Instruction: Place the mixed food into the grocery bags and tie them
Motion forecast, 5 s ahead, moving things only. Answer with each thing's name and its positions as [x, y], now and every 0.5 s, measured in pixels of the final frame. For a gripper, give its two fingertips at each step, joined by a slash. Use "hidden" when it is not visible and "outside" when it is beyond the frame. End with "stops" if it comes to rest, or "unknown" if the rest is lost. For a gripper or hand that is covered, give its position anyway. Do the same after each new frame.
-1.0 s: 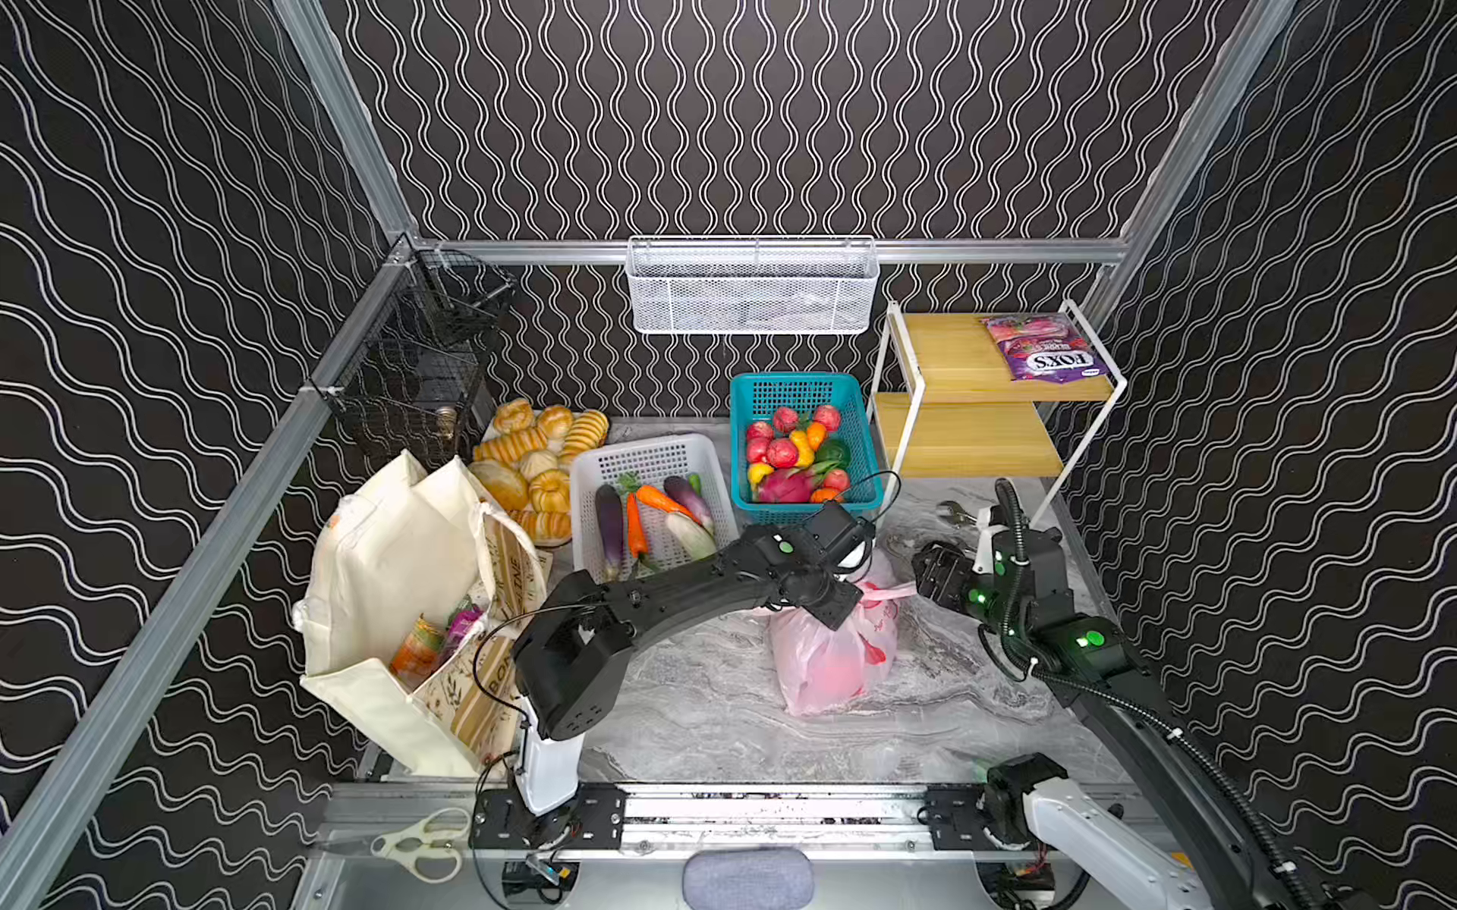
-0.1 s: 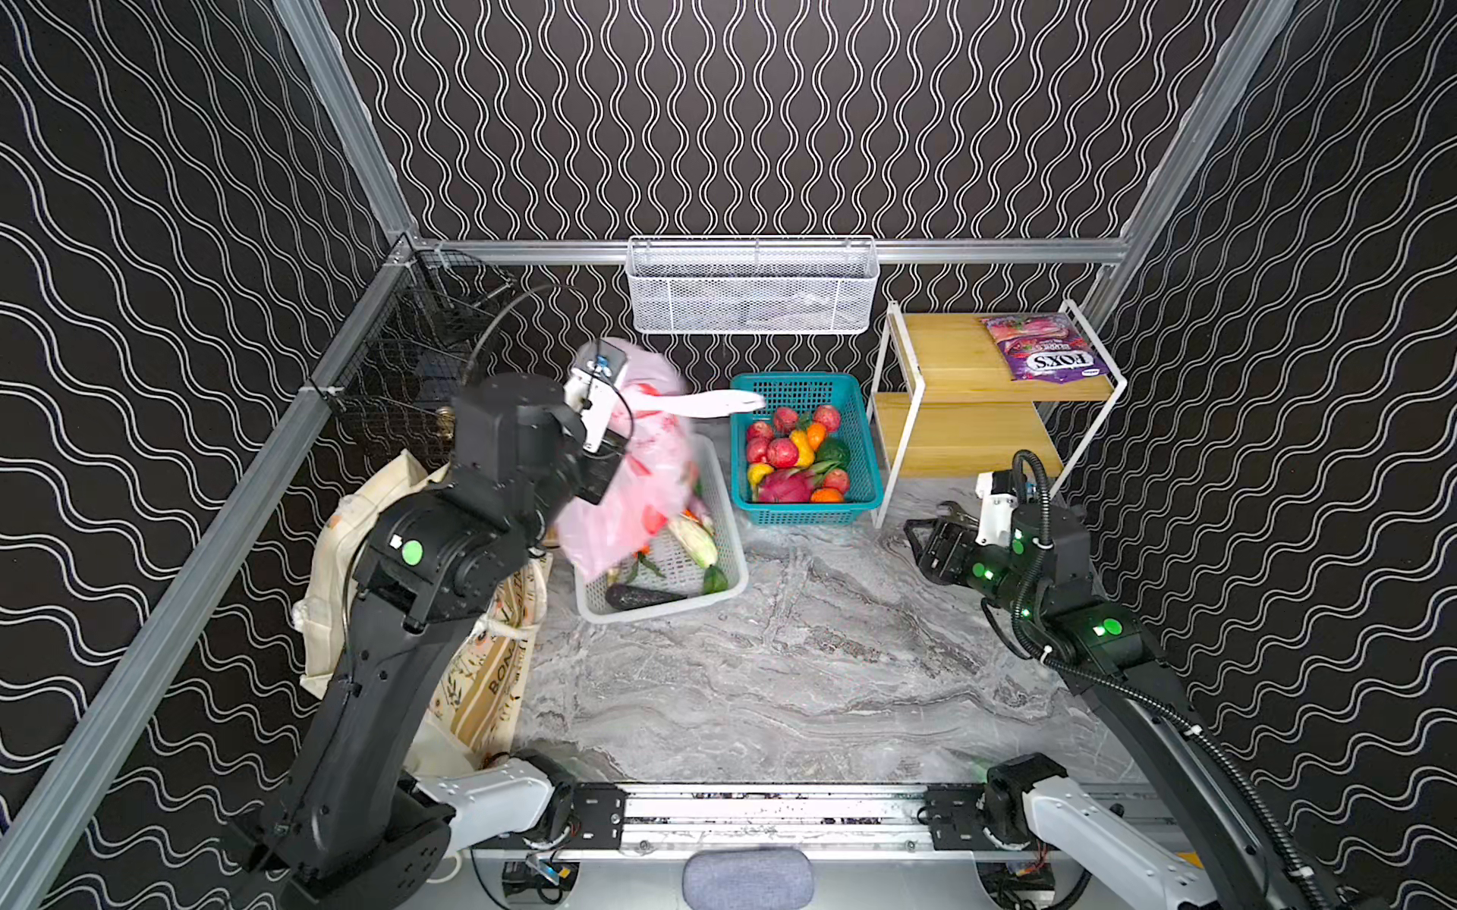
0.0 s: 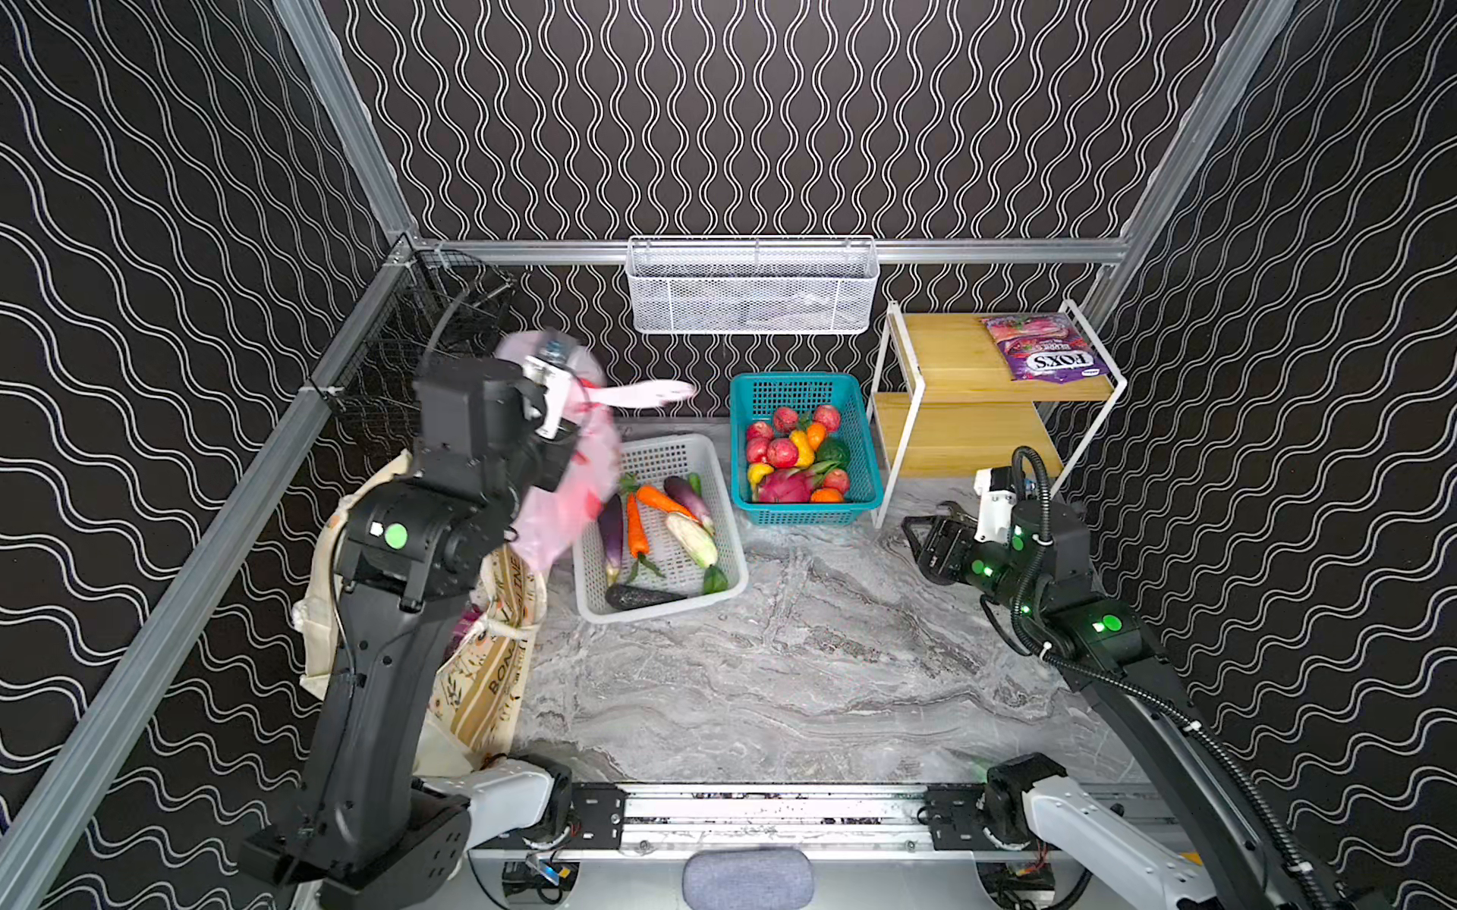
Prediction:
pink plastic bag of food: [558, 455] [410, 487] [423, 550] [422, 580] [420, 591] stops
robot's left gripper: [540, 409]/[541, 410] [314, 420]/[315, 420] [351, 518]/[352, 517] [391, 553]/[392, 553] [433, 576]/[434, 575] [394, 480]/[465, 451] [650, 551]/[703, 564] [556, 543]/[612, 542] [548, 523]/[604, 523] [561, 549]/[614, 552] [559, 521]/[614, 525]
robot's right gripper: [905, 522]/[943, 531] [896, 503]/[933, 510] [896, 495]/[933, 499] [886, 500]/[922, 504] [881, 505]/[916, 510] [902, 504]/[946, 509] [955, 528]/[1015, 537] [970, 538]/[1027, 550] [949, 564]/[1008, 571] [964, 541]/[1023, 554] [962, 541]/[1021, 554]

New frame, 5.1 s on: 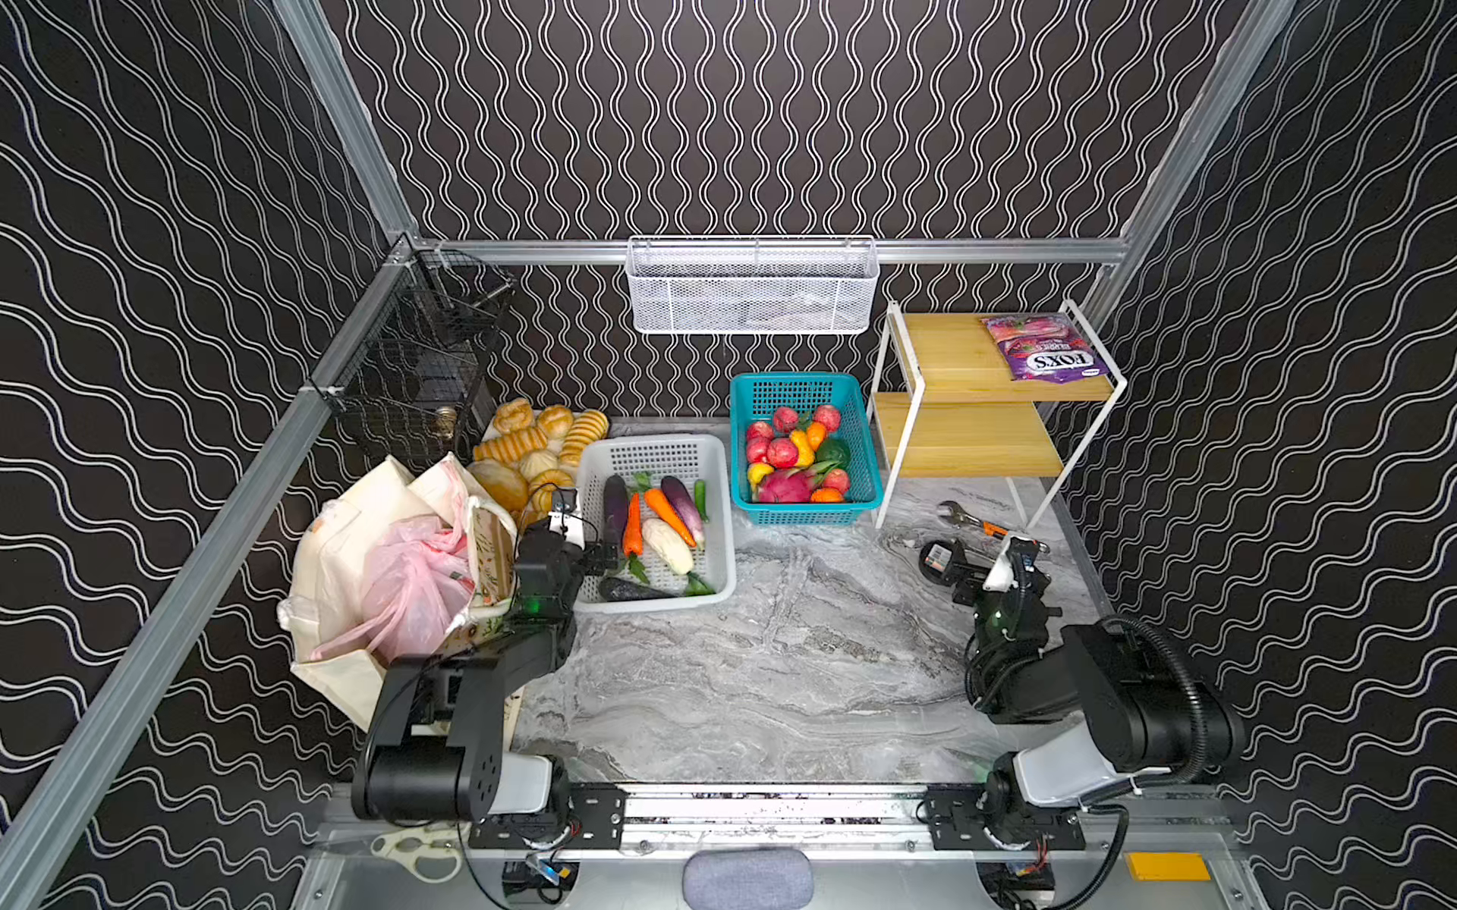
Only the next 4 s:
white basket of vegetables: [653, 521] [653, 522] [653, 530] [653, 539] [651, 526] [656, 457] stops
robot's left gripper: [558, 516]/[611, 519] [591, 513]/[637, 515] [644, 602]/[678, 604] [640, 598]/[674, 600] [636, 633]/[679, 633] [650, 541]/[693, 545] [570, 548]/[627, 551] [561, 559]/[614, 561] [569, 542]/[622, 546]

